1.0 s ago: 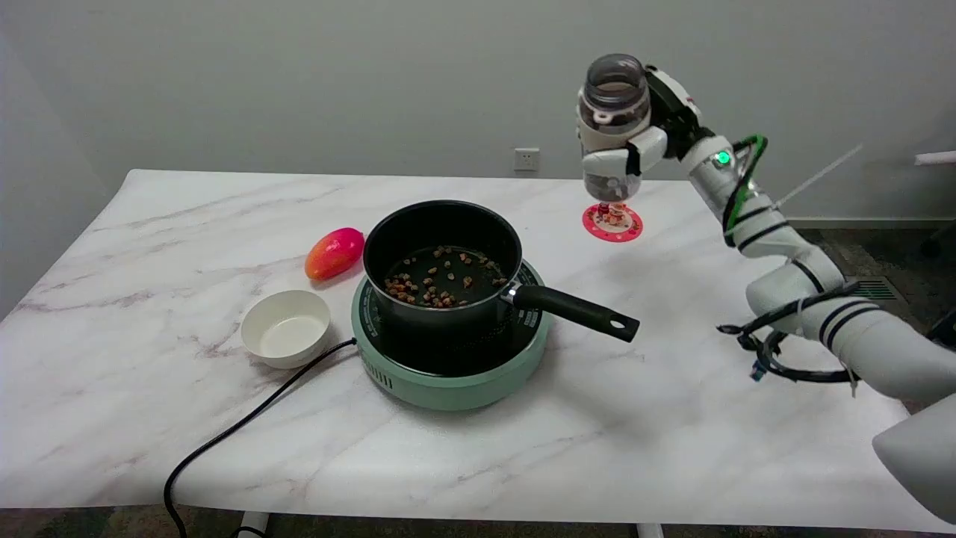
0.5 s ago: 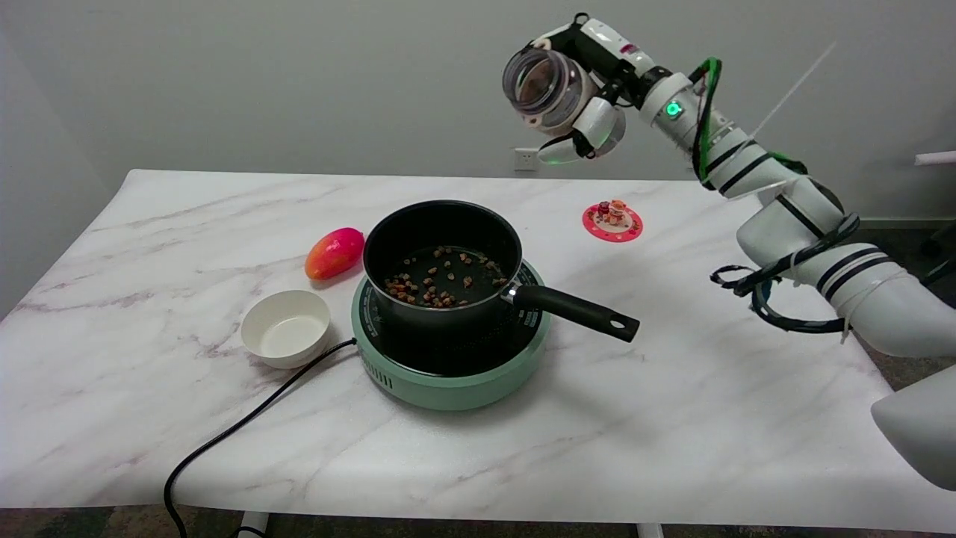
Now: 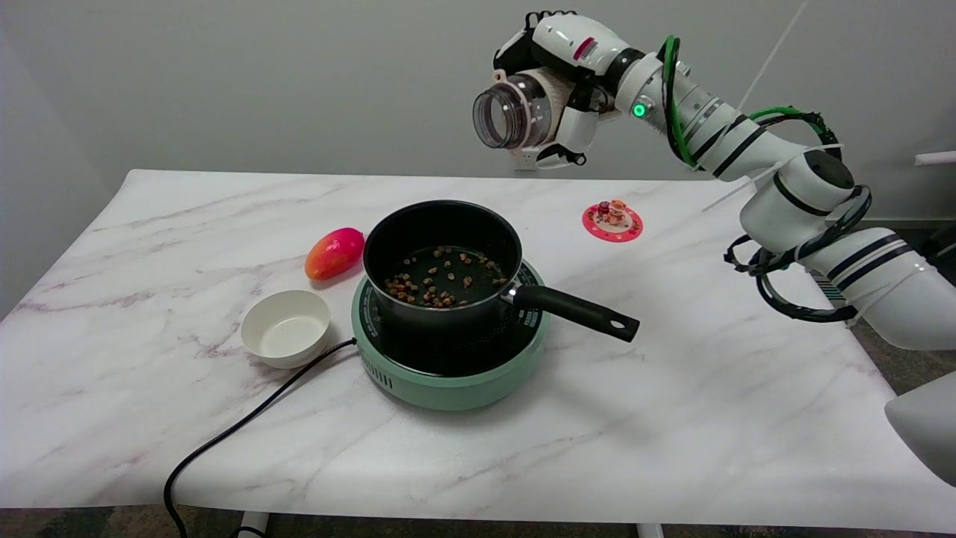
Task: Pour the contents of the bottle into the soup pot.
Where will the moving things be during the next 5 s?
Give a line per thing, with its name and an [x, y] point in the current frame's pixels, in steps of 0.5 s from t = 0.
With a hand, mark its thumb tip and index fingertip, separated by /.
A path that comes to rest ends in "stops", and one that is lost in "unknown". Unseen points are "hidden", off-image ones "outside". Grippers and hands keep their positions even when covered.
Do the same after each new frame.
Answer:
clear plastic bottle: [547, 106] [545, 111] [524, 121] [509, 130] [512, 127] [516, 125] [517, 120] [497, 103] [480, 100] [484, 111] [490, 112]
white five-fingered robot hand: [538, 161]/[517, 131] [542, 176]/[509, 149] [530, 190]/[491, 159] [521, 200]/[478, 167] [527, 194]/[484, 166] [534, 188]/[491, 165] [536, 181]/[493, 160] [515, 163]/[472, 146] [497, 160]/[456, 142] [502, 167]/[460, 152] [506, 169]/[465, 154]

